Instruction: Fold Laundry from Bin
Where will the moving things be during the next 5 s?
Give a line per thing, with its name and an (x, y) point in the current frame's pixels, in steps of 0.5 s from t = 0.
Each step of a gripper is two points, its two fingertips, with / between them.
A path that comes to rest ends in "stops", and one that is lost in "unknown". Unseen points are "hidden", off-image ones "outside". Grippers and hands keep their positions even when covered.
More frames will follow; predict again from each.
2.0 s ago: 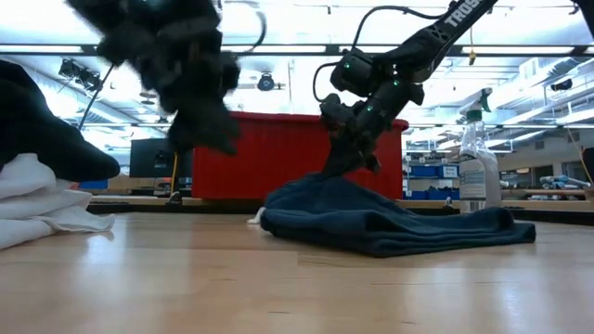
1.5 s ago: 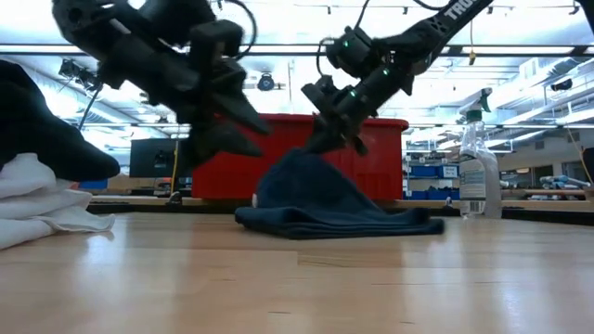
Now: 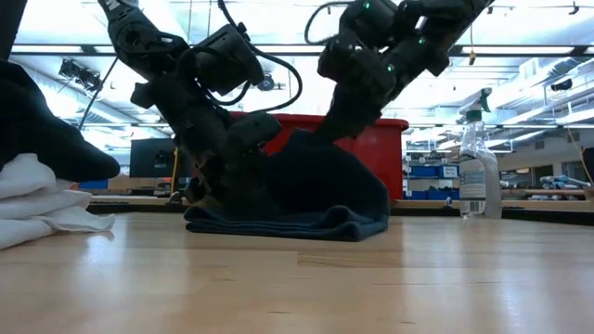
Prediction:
navy blue towel: (306, 193) (310, 184) (308, 187) (308, 198) (306, 190) (298, 198) (291, 207) (284, 211) (280, 211) (276, 210) (274, 211)
robot's left gripper: (256, 231)/(268, 225) (255, 231)/(266, 226) (255, 211)/(262, 205) (227, 190)/(225, 181) (214, 236)/(212, 237) (199, 239)/(194, 241) (204, 238)/(200, 239) (206, 234)/(204, 234) (199, 217)/(195, 214) (194, 192)/(189, 185) (276, 150)/(280, 139)
robot's right gripper: (312, 143)/(312, 145) (317, 124)/(317, 126) (326, 130)/(326, 132) (335, 151)/(336, 152) (317, 134)/(318, 136) (301, 115)/(302, 117) (285, 149)/(286, 151) (292, 211)/(297, 219) (326, 152)/(330, 174) (306, 212)/(313, 214) (311, 216)/(319, 218)

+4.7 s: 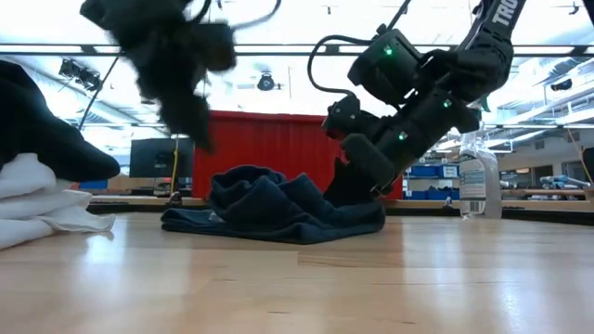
navy blue towel: (274, 210) (273, 211) (273, 213) (273, 213) (269, 213) (273, 214) (286, 216) (292, 206) (299, 201) (306, 202) (265, 149)
robot's left gripper: (207, 160)/(202, 148) (272, 192)/(277, 183) (210, 167)/(205, 151) (244, 128)/(247, 107) (246, 178)/(252, 163) (223, 240)/(222, 234) (255, 228)/(259, 223) (243, 190)/(244, 177) (239, 132)/(239, 114) (277, 191)/(267, 162) (279, 218)/(265, 178)
robot's right gripper: (312, 222)/(319, 222) (311, 216)/(320, 219) (315, 220)/(324, 222) (306, 175)/(315, 183) (337, 178)/(352, 194) (322, 195)/(347, 224) (325, 202)/(342, 225) (329, 205)/(331, 208) (335, 160)/(335, 163) (343, 173)/(342, 175) (348, 177)/(347, 180)

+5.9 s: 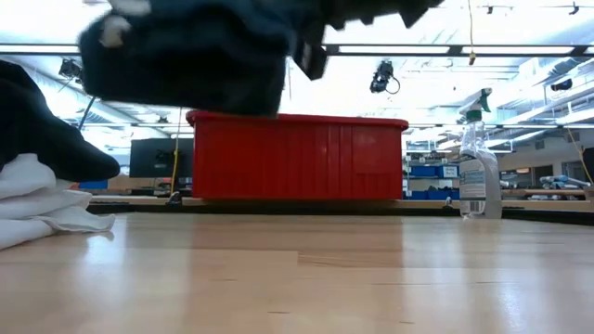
navy blue towel: (190, 52) (65, 7) (9, 9) (13, 32) (30, 50) (20, 48) (23, 59) (32, 70) stops
robot's left gripper: outside outside outside outside outside (4, 78)/outside outside outside outside outside outside
robot's right gripper: (252, 13)/(252, 19) outside outside outside (29, 42)/(46, 69) outside outside (38, 7)/(39, 13) (46, 20)/(46, 25) (40, 17)/(41, 23) (34, 13)/(35, 19)

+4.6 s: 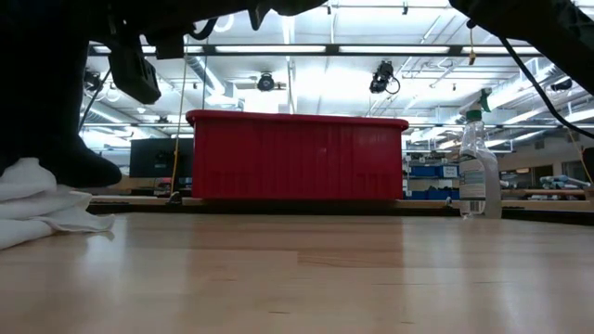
navy blue towel: (32, 72) (32, 71) (30, 63) (17, 42) (13, 26) (11, 26) (20, 39) (20, 39) (15, 30) (9, 32) (7, 14)
robot's left gripper: outside outside outside outside outside (37, 11)/outside (68, 42)/outside (91, 70)/(45, 17) outside outside outside
robot's right gripper: (39, 17)/(40, 22) (31, 12)/(33, 18) outside outside outside outside outside outside outside outside outside

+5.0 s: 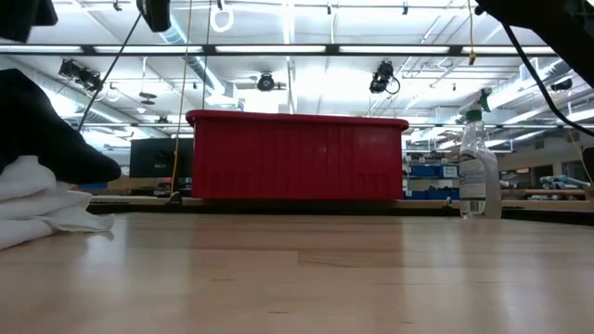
navy blue towel: (7, 14) hidden (6, 32) (26, 70) (32, 83) (37, 85) stops
robot's left gripper: outside outside outside outside outside outside outside outside (202, 30)/(207, 23) (200, 51)/(210, 47) (202, 53)/(211, 49)
robot's right gripper: outside outside outside (55, 37)/(60, 43) (62, 47)/(75, 62) (87, 32)/(107, 71) (149, 27)/(165, 61) (227, 37)/(241, 51) (339, 88)/(345, 88) (369, 113)/(376, 113) (375, 128)/(377, 131)

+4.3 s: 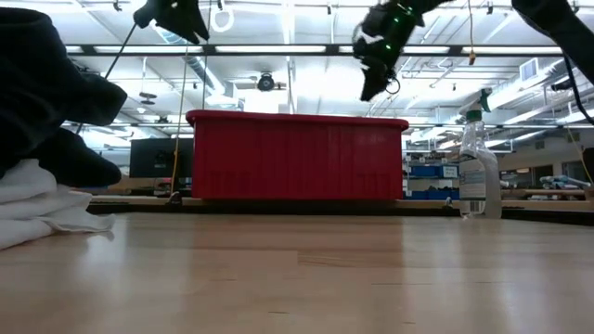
teal cloth: hidden hidden hidden hidden hidden hidden hidden hidden (294, 56) (326, 147) (340, 200)
robot's left gripper: (201, 44)/(210, 40) (201, 53)/(211, 50) (200, 55)/(209, 51) (200, 56)/(209, 52) (199, 56)/(209, 52) (199, 56)/(209, 53) (200, 56)/(209, 53) (200, 56)/(209, 53) (201, 56)/(210, 52) (206, 56)/(213, 51) (206, 57)/(213, 51)
robot's right gripper: (360, 100)/(366, 102) (374, 128)/(379, 127) (372, 126)/(372, 130) (341, 116)/(350, 120) (330, 136)/(338, 139) (348, 181)/(358, 183) (364, 192)/(365, 193) (328, 105)/(329, 105) (306, 6)/(306, 7) (318, 68)/(317, 73) (336, 120)/(337, 127)

